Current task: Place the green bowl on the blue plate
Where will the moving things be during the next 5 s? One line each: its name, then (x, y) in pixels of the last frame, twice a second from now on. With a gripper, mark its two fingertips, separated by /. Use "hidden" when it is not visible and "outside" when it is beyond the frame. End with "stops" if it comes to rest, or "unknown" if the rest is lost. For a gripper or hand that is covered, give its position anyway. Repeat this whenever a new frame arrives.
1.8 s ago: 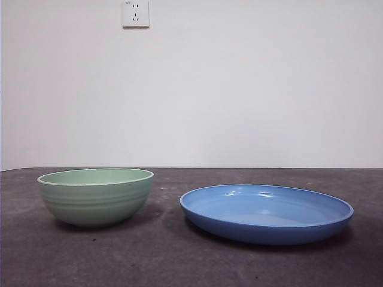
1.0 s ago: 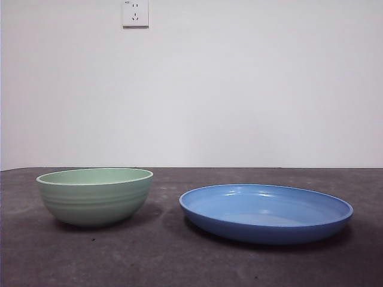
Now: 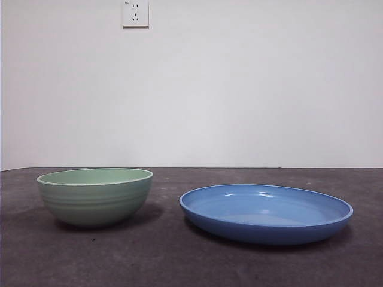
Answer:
green bowl: (95, 197) (95, 197) (95, 197) (95, 197) (95, 197) (95, 197) (95, 197) (95, 196) (100, 182) (145, 132) (218, 129)
left gripper: outside outside outside (32, 23)/(44, 13) (22, 62)/(70, 33) (22, 144)/(83, 118) (35, 194)/(87, 176) (42, 204)/(72, 194) (58, 185)/(65, 181) (104, 136)/(110, 131) (174, 133)/(180, 129)

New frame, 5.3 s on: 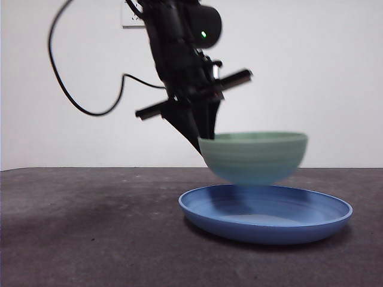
green bowl: (253, 157) (260, 187) (262, 194) stops
left gripper: (206, 159)/(211, 156) (208, 183)/(215, 180) (196, 166)/(248, 154) (181, 49)/(237, 19) outside outside outside outside outside outside outside
right gripper: outside outside outside outside outside outside outside (337, 35)/(382, 62) (325, 116)/(380, 148) (321, 177)/(359, 203) (319, 206)/(342, 217)

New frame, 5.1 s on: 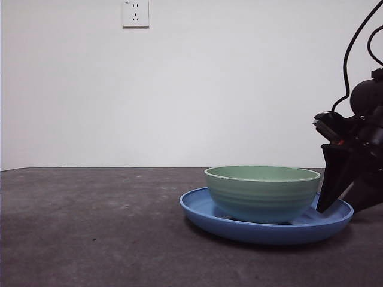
green bowl: (262, 194) (240, 169) (202, 157) (166, 179) (168, 193) stops
blue plate: (266, 214) (243, 189) (204, 178) (167, 202) (168, 214) stops
right gripper: (319, 212)/(339, 218) (299, 187)/(307, 190) (262, 171)/(269, 173) (230, 192)/(240, 193) (230, 195)/(253, 204) (249, 103)/(289, 131) outside outside outside outside outside

